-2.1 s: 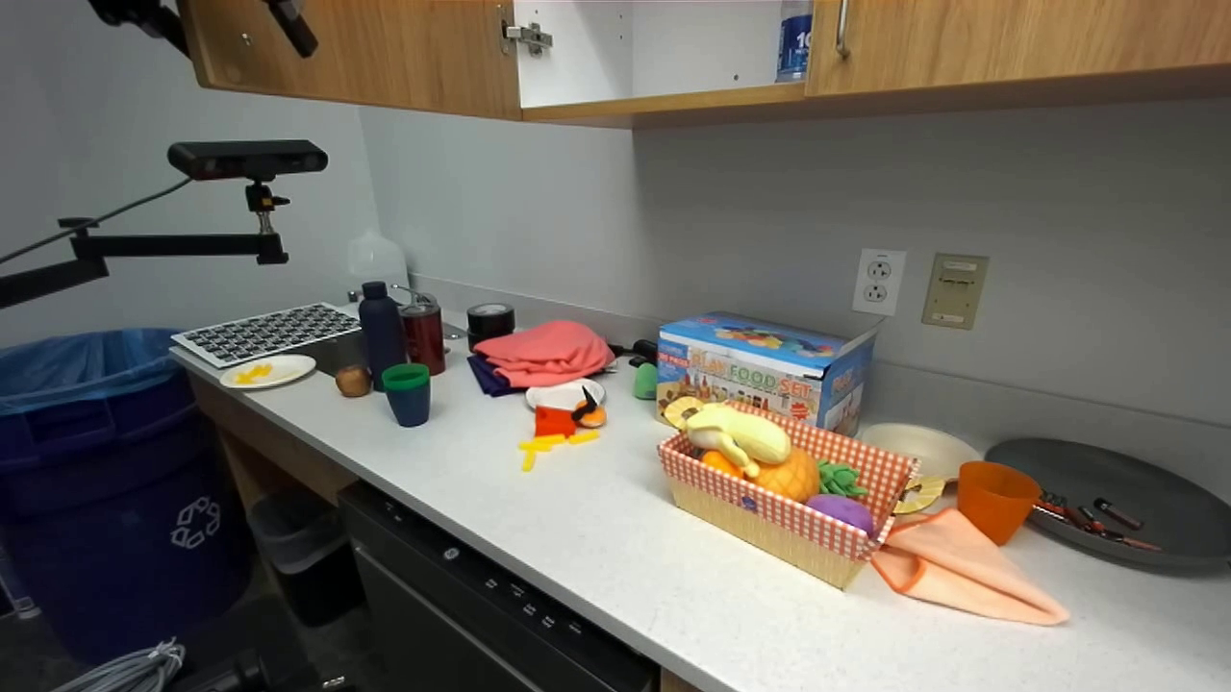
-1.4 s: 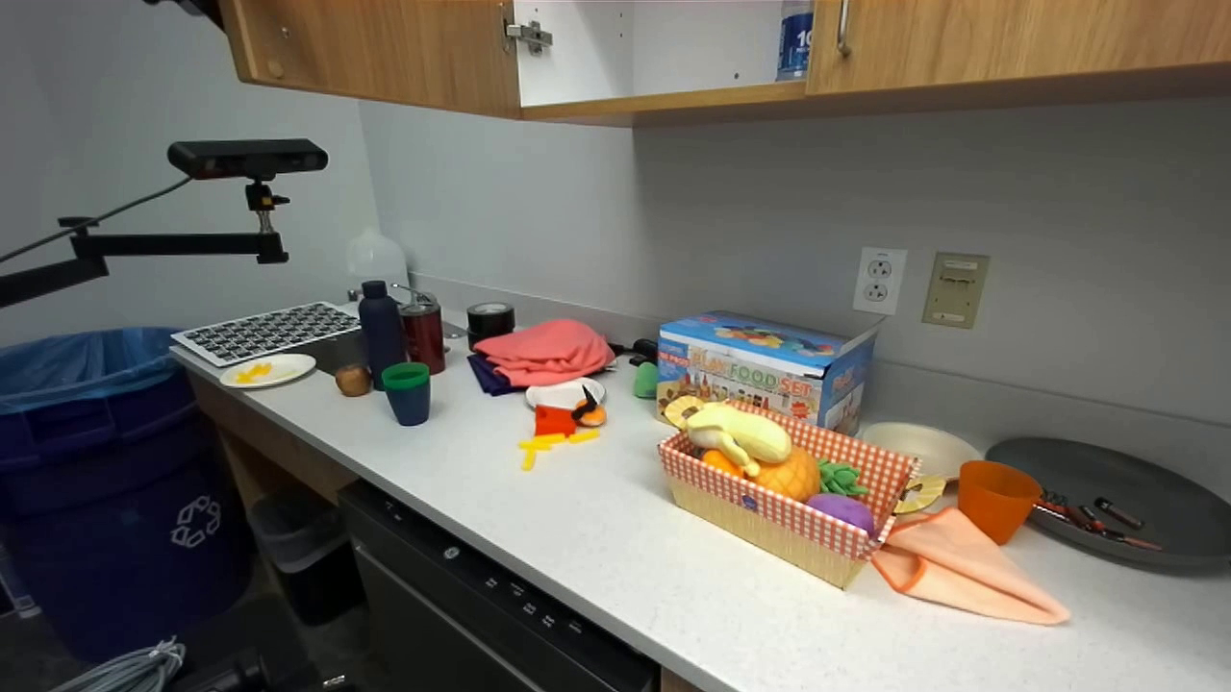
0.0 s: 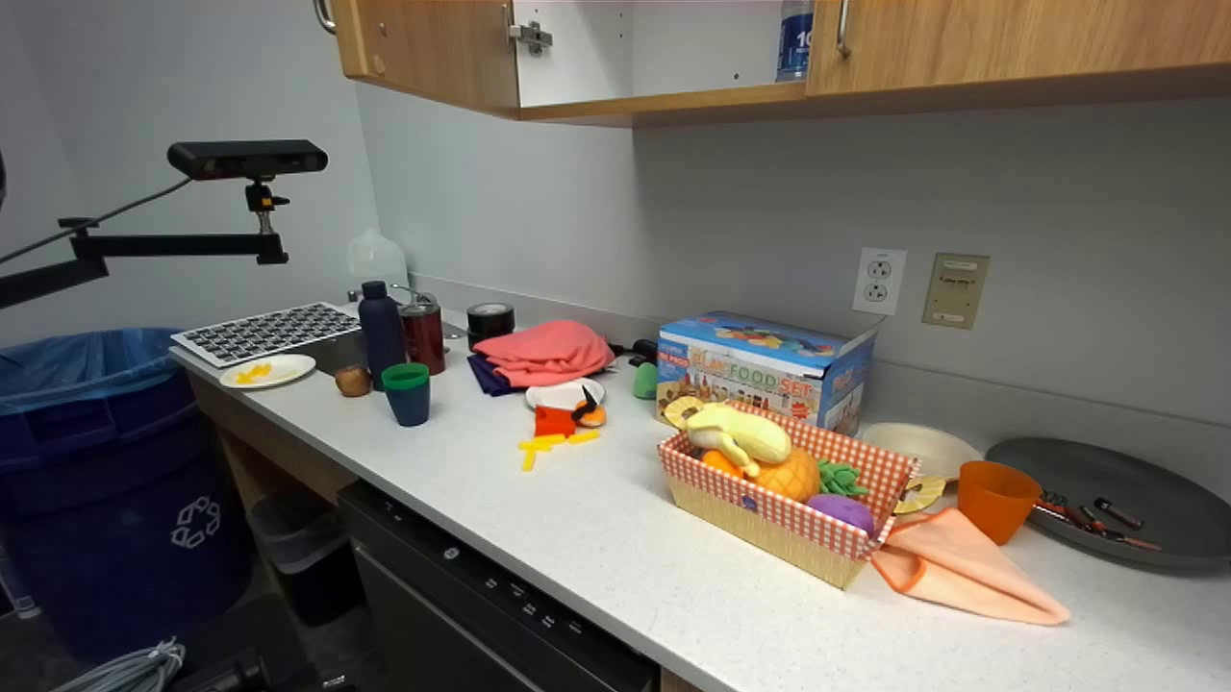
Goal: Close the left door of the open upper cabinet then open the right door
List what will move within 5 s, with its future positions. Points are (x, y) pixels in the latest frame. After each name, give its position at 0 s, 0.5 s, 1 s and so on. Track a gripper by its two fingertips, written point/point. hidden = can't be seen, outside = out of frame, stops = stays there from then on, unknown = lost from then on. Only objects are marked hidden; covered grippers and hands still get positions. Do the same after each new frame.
wooden cabinet door with metal handle: (435, 48) (485, 49) (536, 50) (545, 50) (547, 50) (561, 50) (574, 50) (580, 50) stops
gripper: outside outside outside/(556, 23) outside/(563, 60) outside/(562, 54) outside outside outside outside outside outside

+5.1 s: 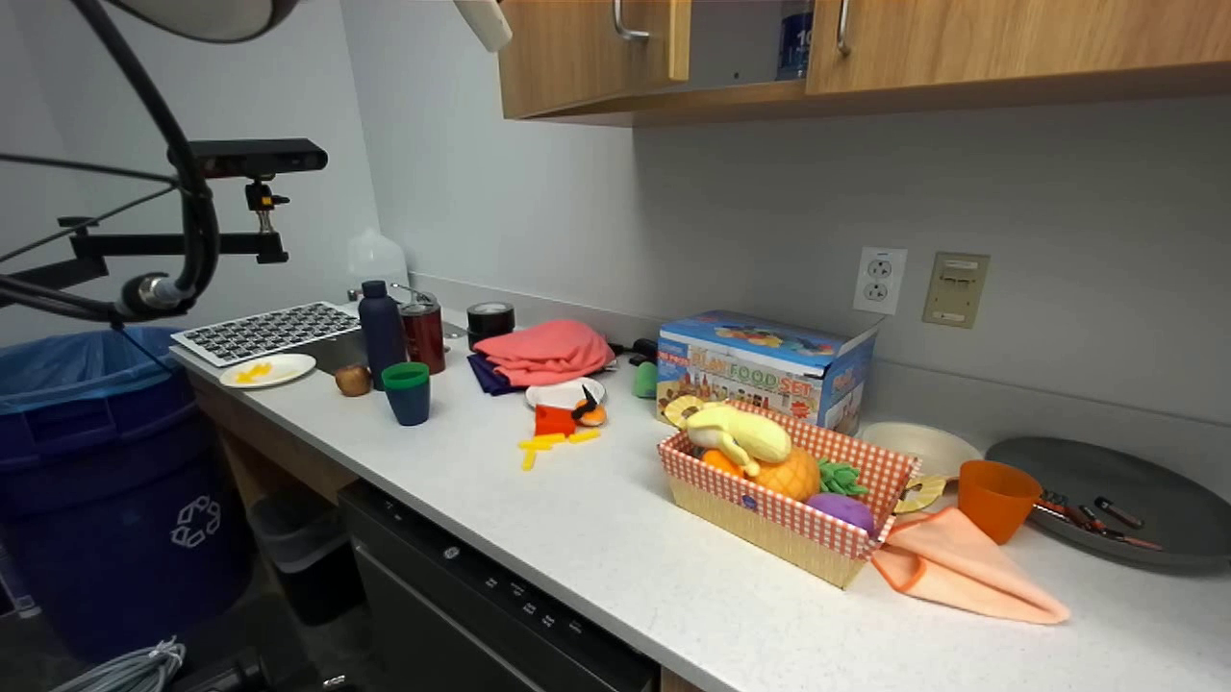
wooden cabinet door with metal handle: (591, 50) (593, 50) (595, 50) (599, 50) (603, 50) (627, 51) (650, 52) stops

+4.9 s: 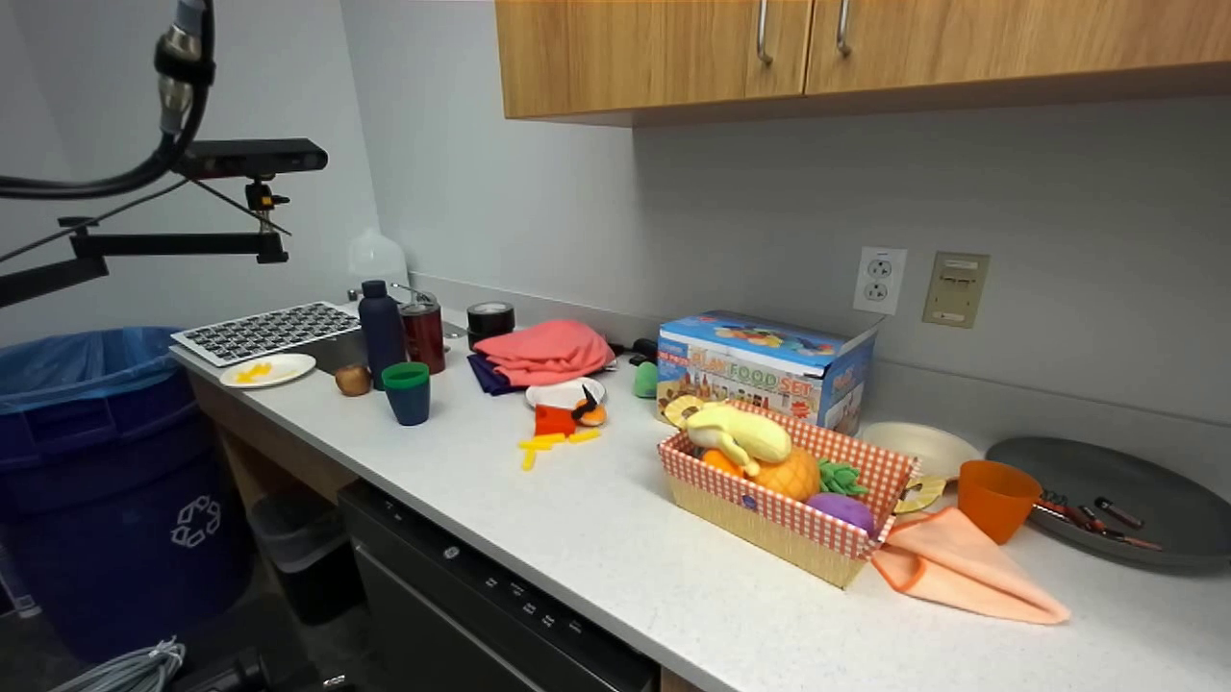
gripper: outside outside outside outside outside outside outside outside/(527, 0) outside/(529, 1) outside/(603, 4) outside/(654, 19)

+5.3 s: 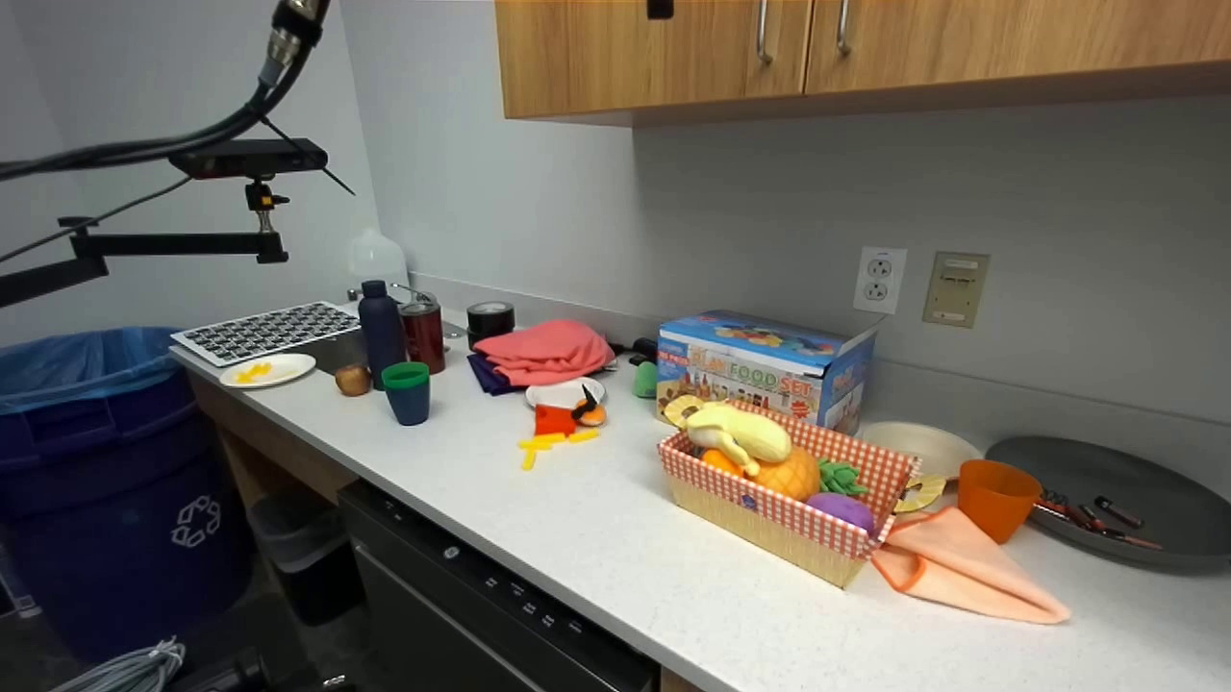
gripper: outside/(665, 17) outside/(759, 0) outside outside outside outside outside outside outside outside outside

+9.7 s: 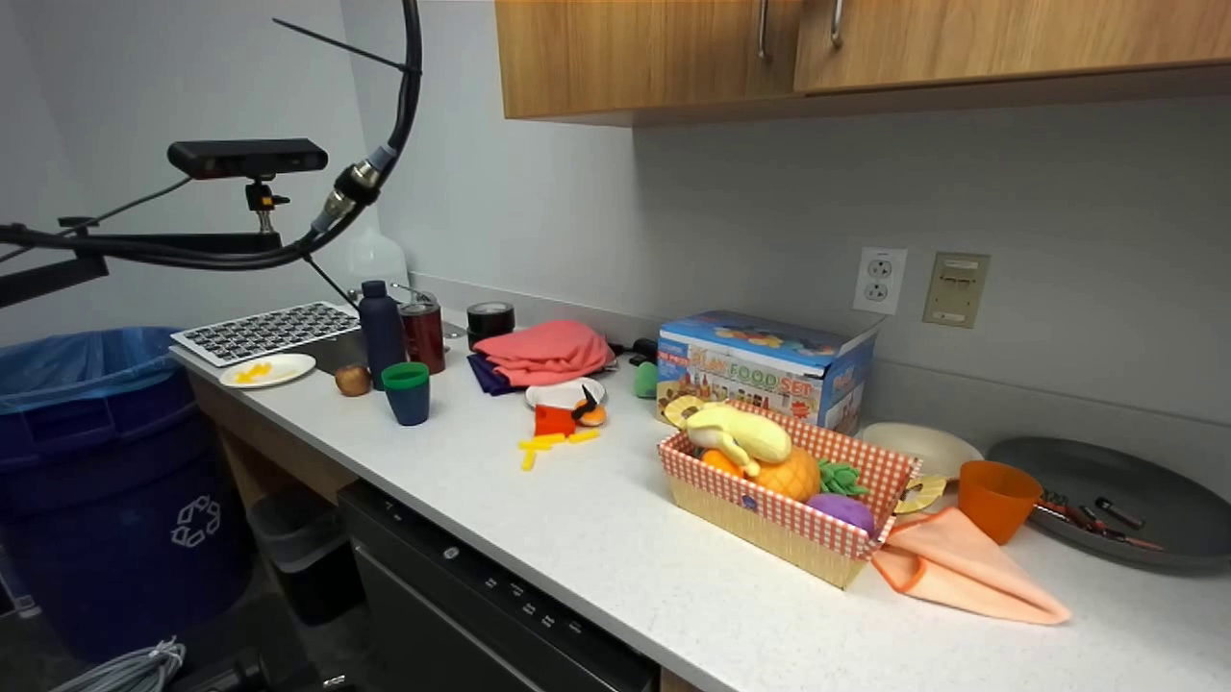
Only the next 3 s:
gripper: outside outside outside outside outside/(761, 37) outside outside

